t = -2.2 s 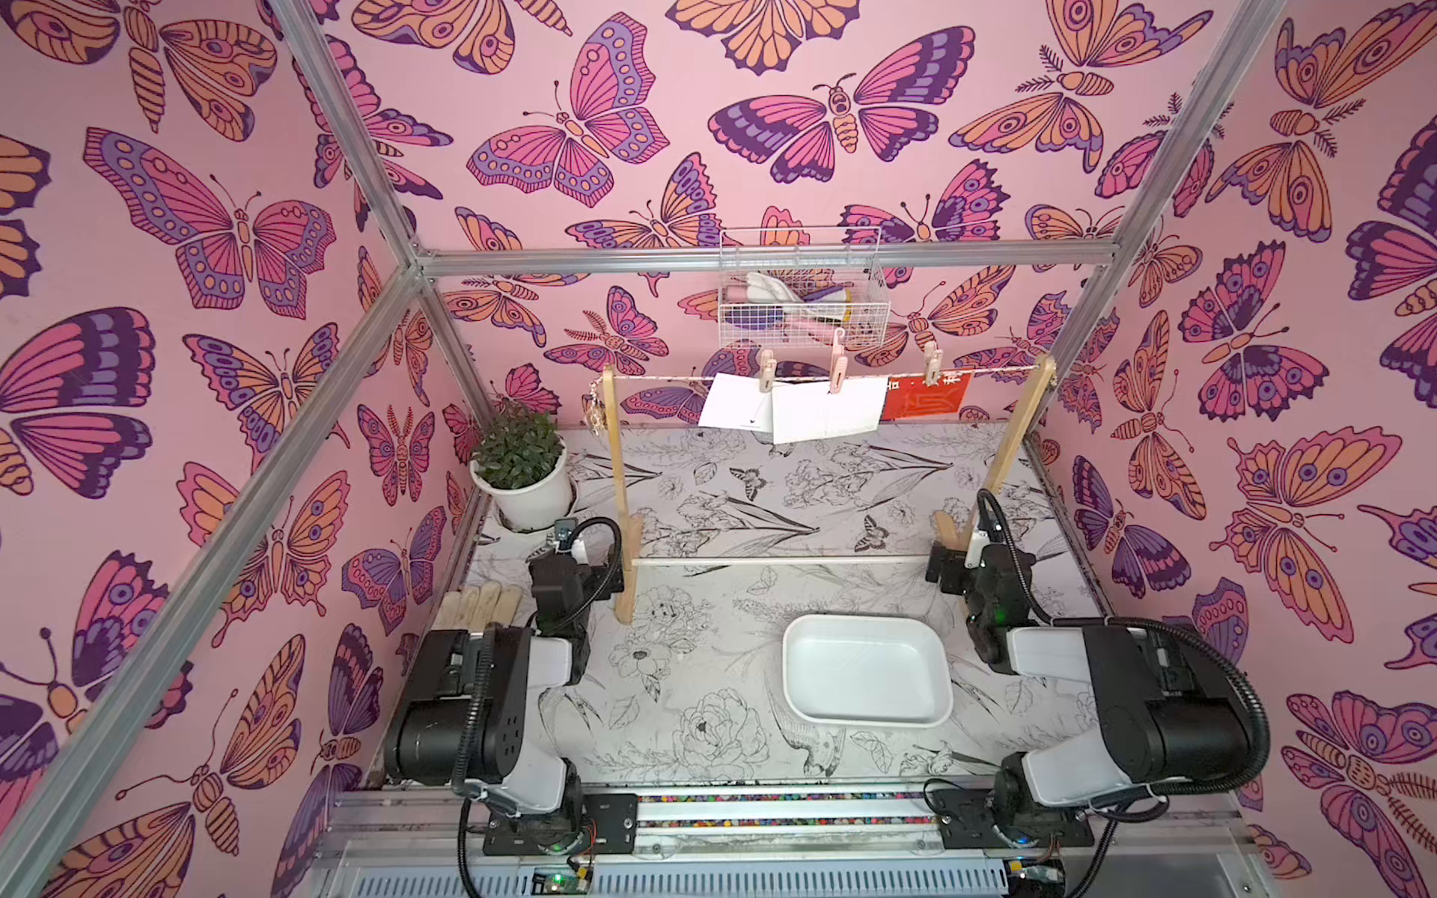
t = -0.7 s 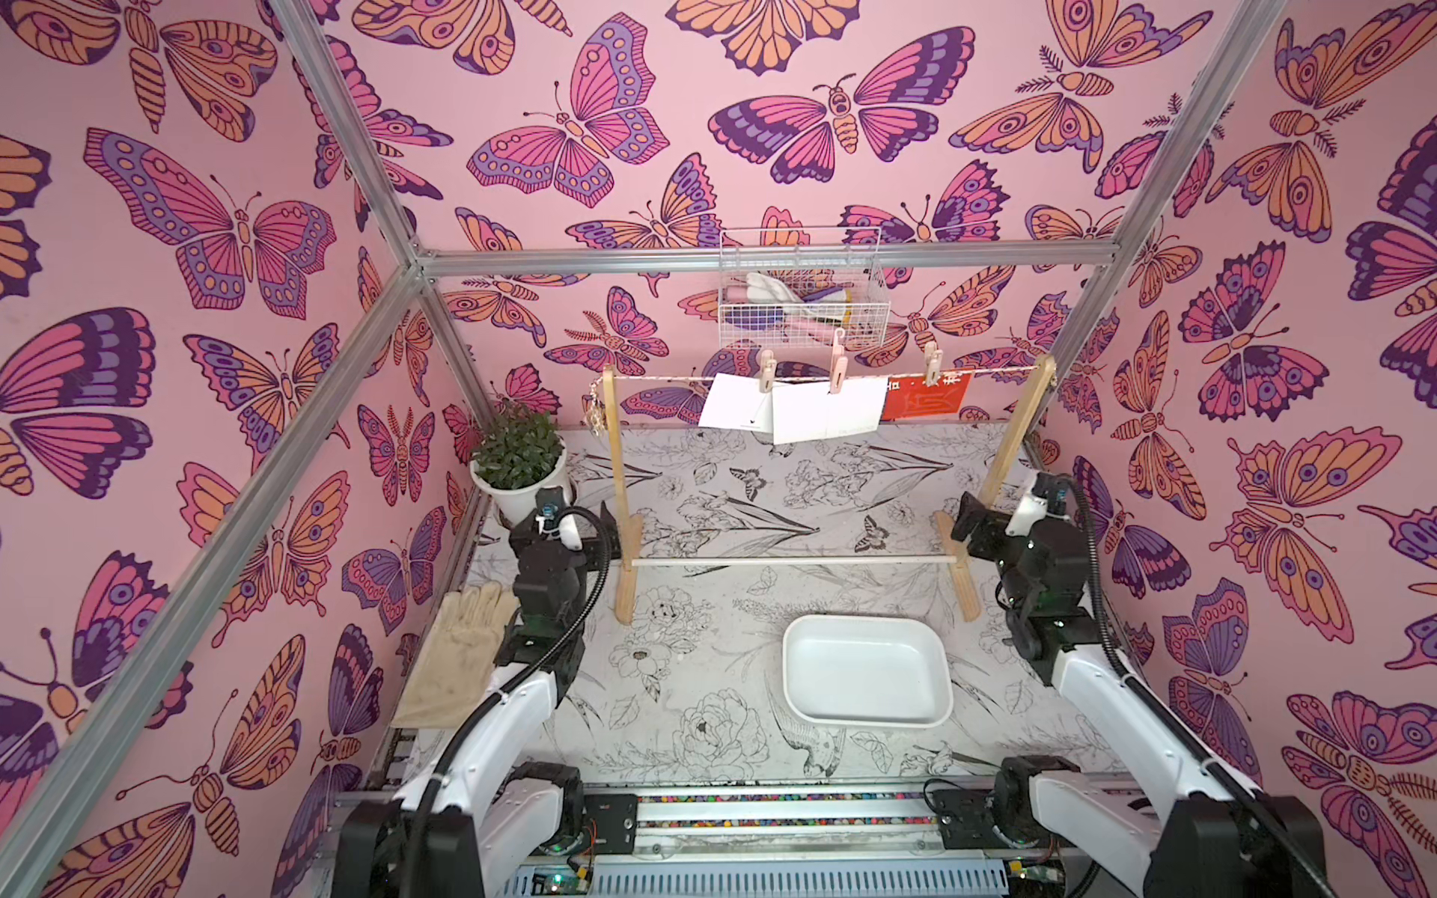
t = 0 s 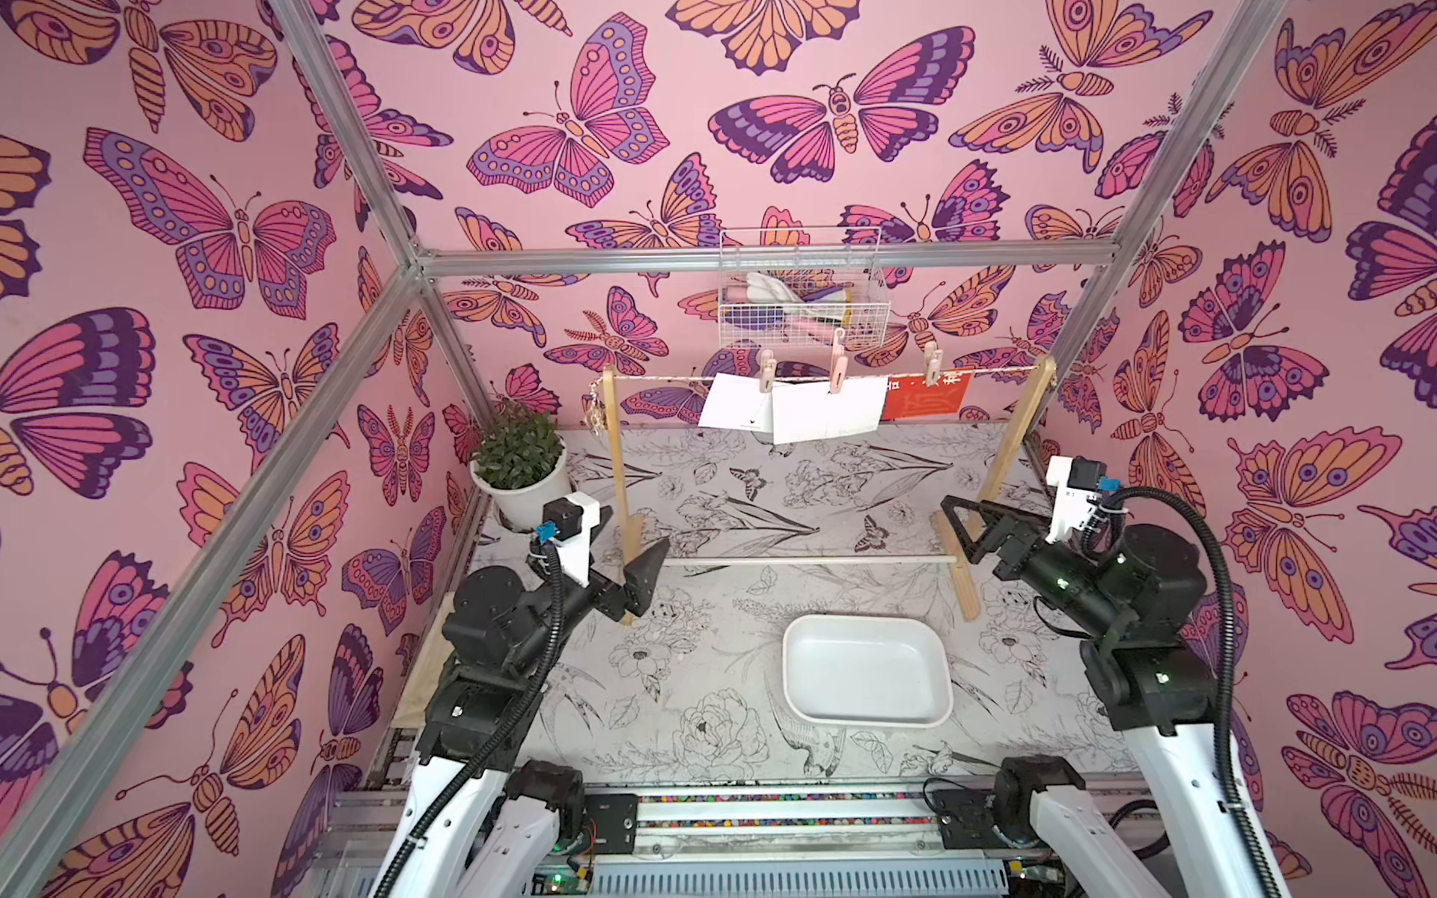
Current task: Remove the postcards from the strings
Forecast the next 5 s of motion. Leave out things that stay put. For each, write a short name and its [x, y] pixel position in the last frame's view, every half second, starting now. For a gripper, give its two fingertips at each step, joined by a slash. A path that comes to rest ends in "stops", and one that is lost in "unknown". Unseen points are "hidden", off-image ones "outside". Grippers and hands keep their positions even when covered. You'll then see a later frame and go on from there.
robot's left gripper: [610, 509]/[666, 538] [693, 503]/[731, 531] [708, 485]/[745, 505] [724, 474]/[757, 493] [723, 446]/[761, 471] [723, 418]/[761, 443] [730, 409]/[759, 427] [739, 415]/[756, 427] [723, 419]/[756, 441] [691, 427]/[730, 460] [686, 417]/[732, 469]
robot's right gripper: [947, 499]/[980, 505] [925, 438]/[939, 429] [822, 396]/[832, 368] [802, 401]/[815, 358] [771, 403]/[786, 356] [762, 395]/[780, 346] [762, 395]/[782, 343] [760, 397]/[783, 344] [760, 398]/[785, 345] [779, 413]/[803, 354] [793, 428]/[817, 365]

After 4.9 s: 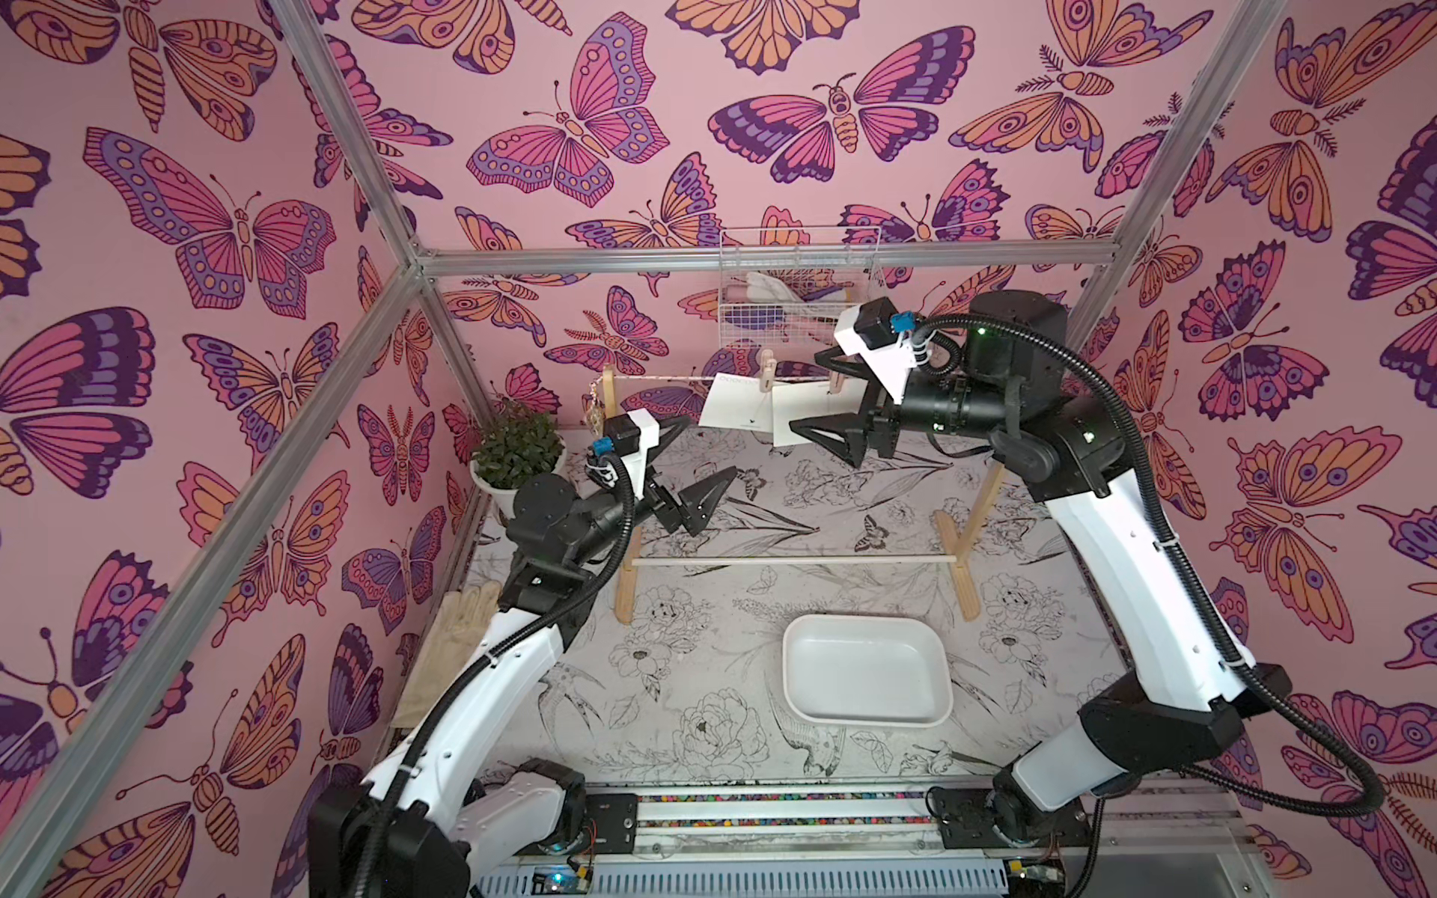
robot's left gripper: [690, 420]/[735, 469] [730, 433]/[762, 484] [760, 433]/[788, 468] [777, 426]/[802, 461] [788, 433]/[803, 455] [792, 430]/[801, 444] [794, 439]/[800, 449] stops
robot's right gripper: [791, 424]/[815, 360] [845, 419]/[879, 358] [868, 393]/[911, 334] [866, 395]/[909, 337] [866, 389]/[913, 334] [871, 349]/[923, 303] [895, 325]/[930, 301] [882, 343]/[902, 321] [869, 350]/[885, 317] [827, 375]/[849, 331] [849, 365]/[884, 317]

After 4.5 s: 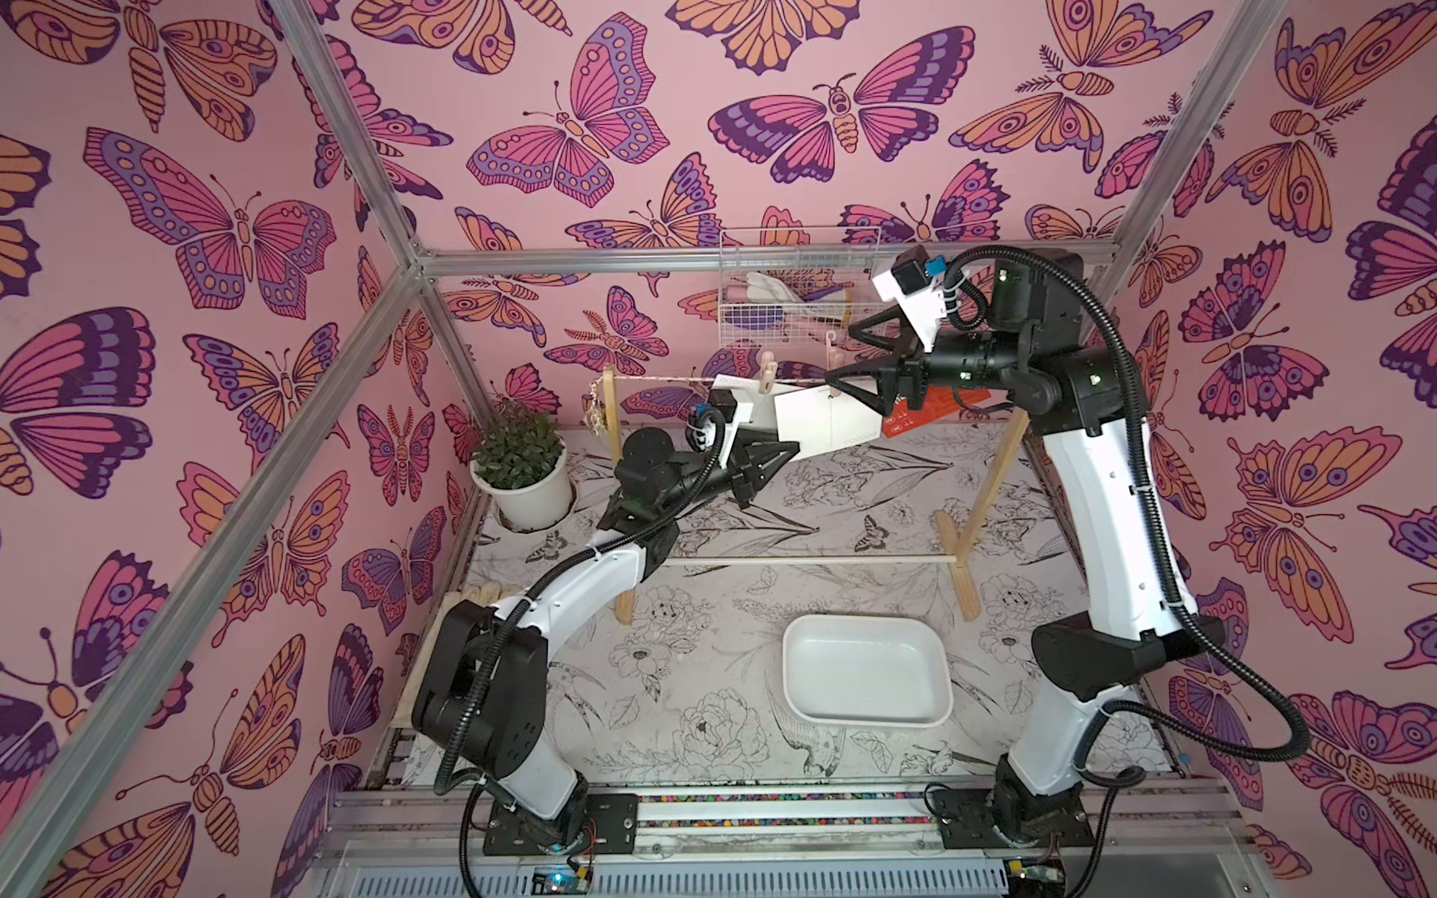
robot's right gripper: [827, 375]/[849, 331] [849, 365]/[884, 317] [851, 346]/[891, 323] [832, 337]/[877, 329] [813, 336]/[859, 332] [827, 330]/[885, 317] [796, 355]/[858, 334] [862, 374]/[886, 332] [847, 390]/[864, 355] [845, 376]/[866, 329] [846, 382]/[859, 334]

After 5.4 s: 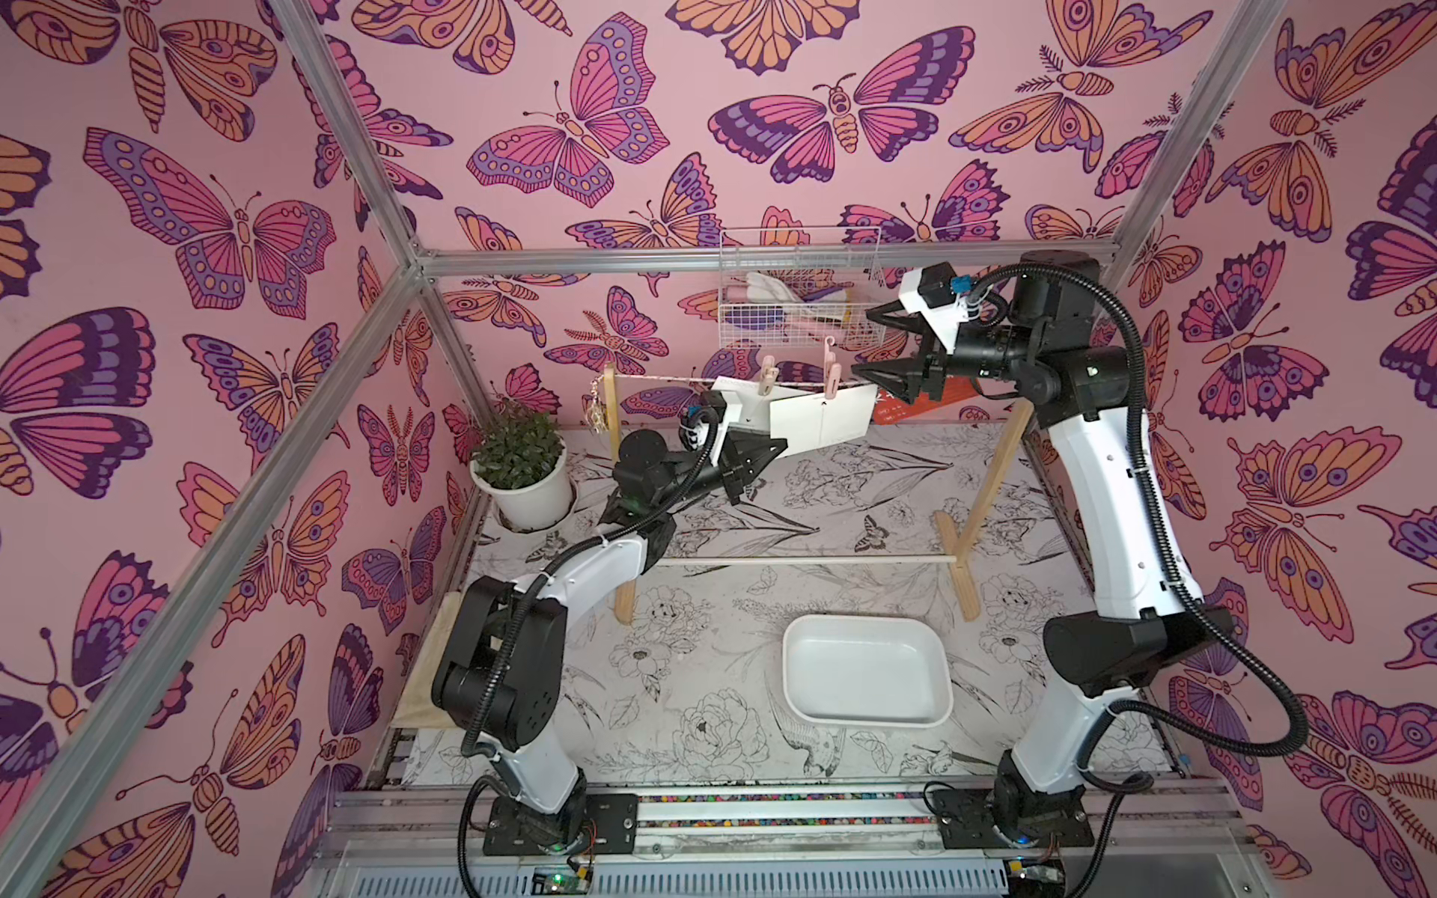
robot's right gripper: [852, 367]/[867, 315] [838, 370]/[850, 320] [826, 385]/[837, 331] [820, 396]/[831, 343] [819, 394]/[825, 363] [815, 396]/[826, 352] [814, 377]/[825, 339] [812, 368]/[817, 352] [813, 368]/[819, 348] [810, 362]/[813, 350] [804, 380]/[823, 330]

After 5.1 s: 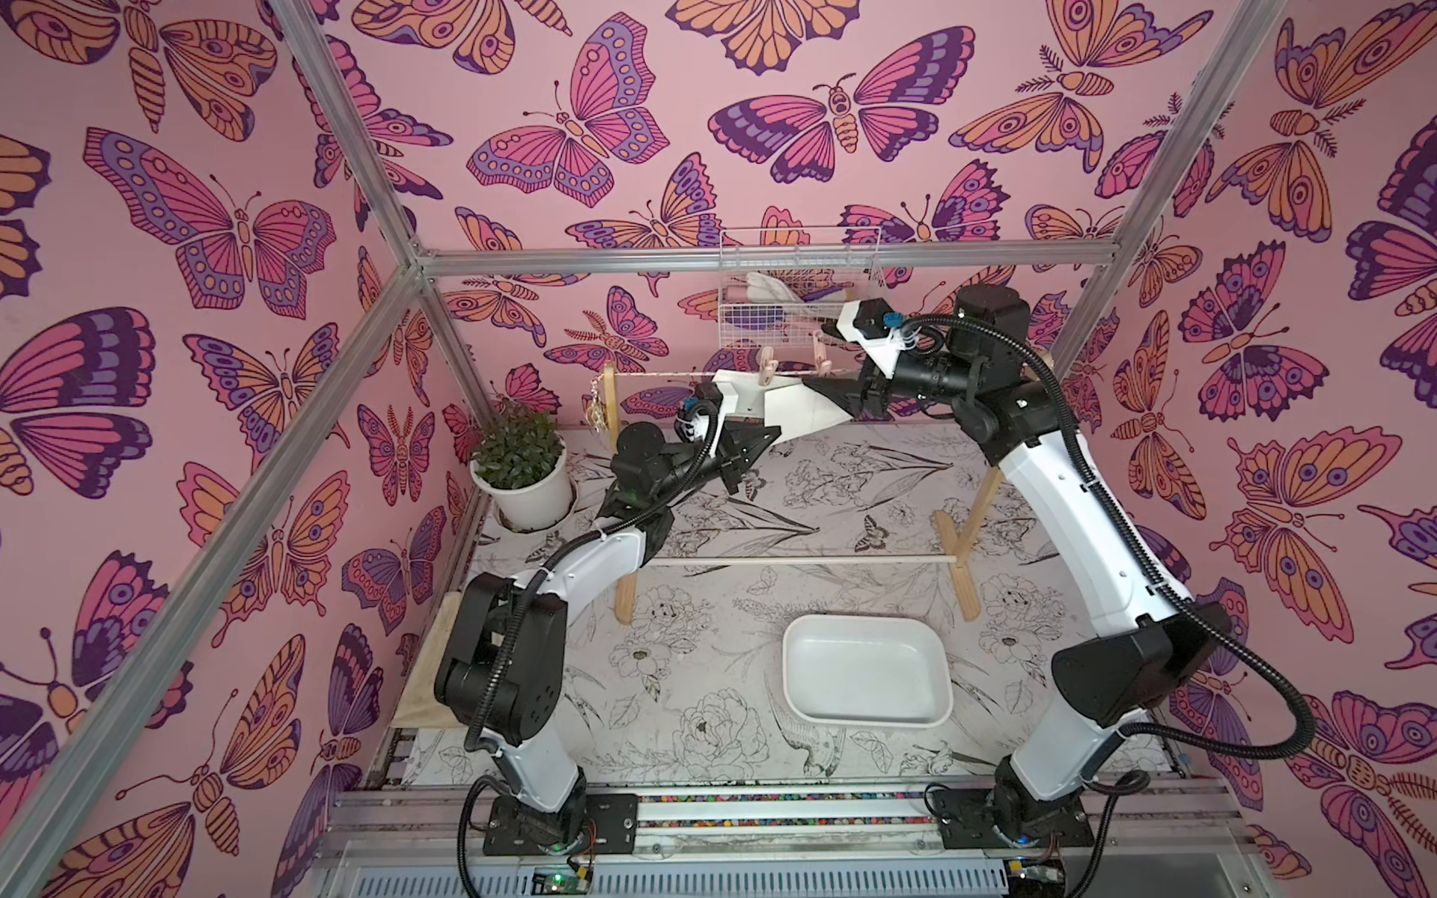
white postcard: [813, 409] [813, 409] [813, 409] [813, 409] [813, 413] [814, 423] [819, 430] [817, 431] [827, 457] [857, 506] [877, 565]
pink clothespin: [822, 359] [820, 359] [819, 360] [817, 362] [817, 364] [819, 365] [823, 368] [823, 381] [822, 392] stops
robot's left gripper: [780, 428]/[781, 429] [780, 428]/[781, 429] [780, 428]/[781, 429] [780, 428]/[781, 429] [781, 430]/[782, 431] [782, 443]/[783, 444] [787, 452]/[788, 454] [786, 451]/[786, 453] [790, 474]/[791, 476] [825, 529]/[826, 530] [846, 572]/[847, 573]
robot's right gripper: [803, 380]/[822, 329] [805, 368]/[819, 325] [801, 376]/[812, 339] [803, 368]/[808, 350] [801, 368]/[806, 353] [806, 359]/[810, 348] [804, 363]/[810, 346] [806, 378]/[826, 328] [829, 378]/[856, 319] [882, 369]/[925, 314] [961, 403]/[1000, 361]

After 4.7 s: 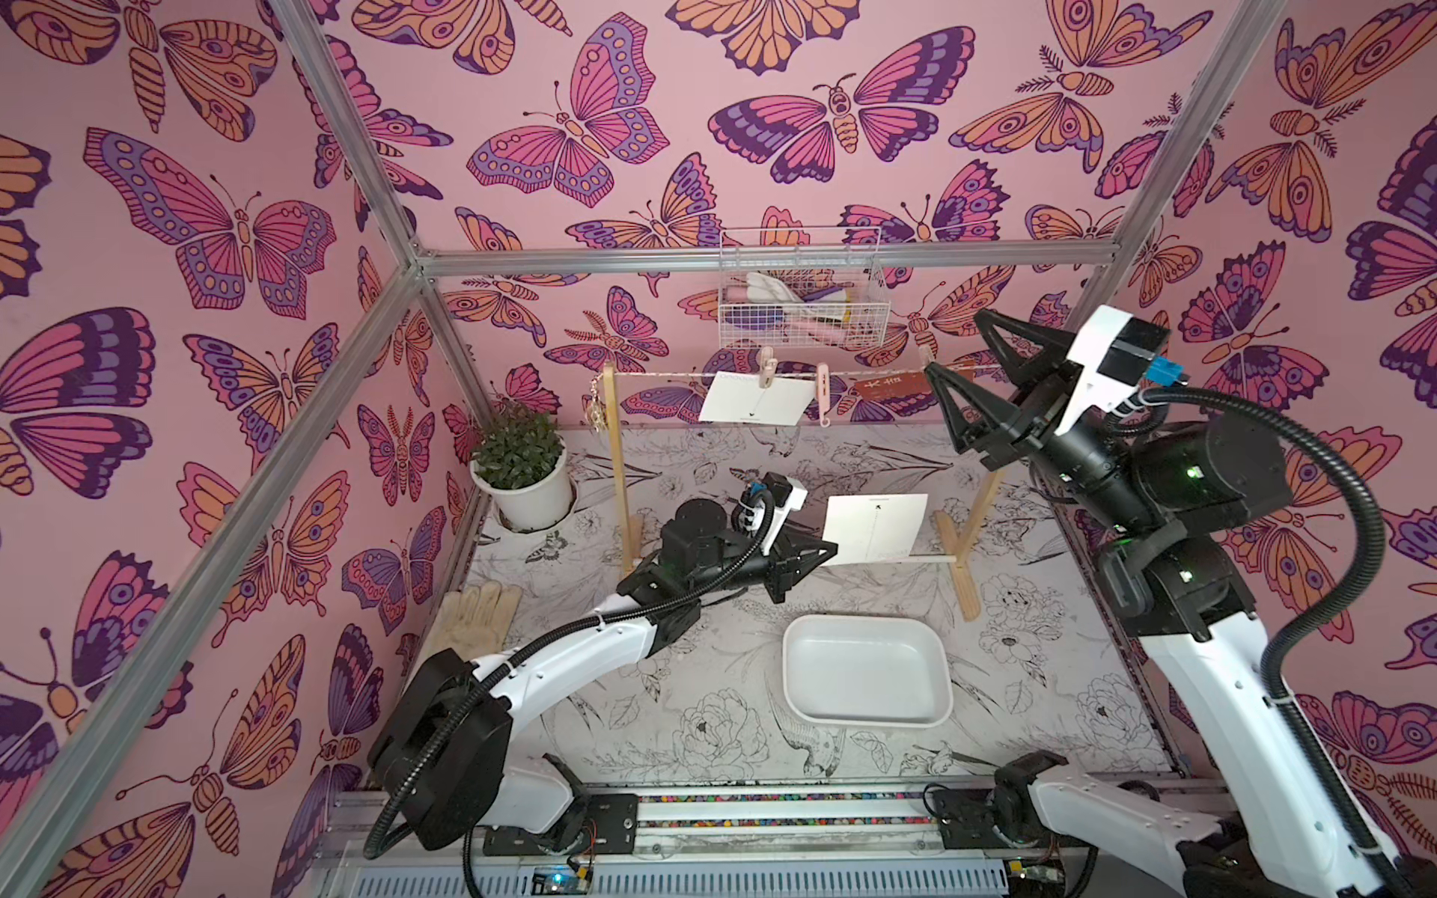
white postcard: [873, 528] [880, 590] [877, 643] [874, 672] stops
robot's left gripper: [836, 546]/[837, 547] [848, 596]/[849, 597] [851, 658]/[852, 658] [839, 659]/[853, 662] [820, 629]/[854, 649] [779, 571]/[824, 617] [737, 534]/[779, 568] stops
robot's right gripper: [930, 363]/[976, 314] [966, 425]/[1004, 390] [968, 443]/[1008, 409] [969, 447]/[1011, 411] [948, 454]/[990, 423] [869, 468]/[891, 450] [813, 445]/[826, 426] [800, 430]/[816, 405] [811, 400]/[827, 374] [801, 398]/[815, 376] [803, 396]/[814, 379]

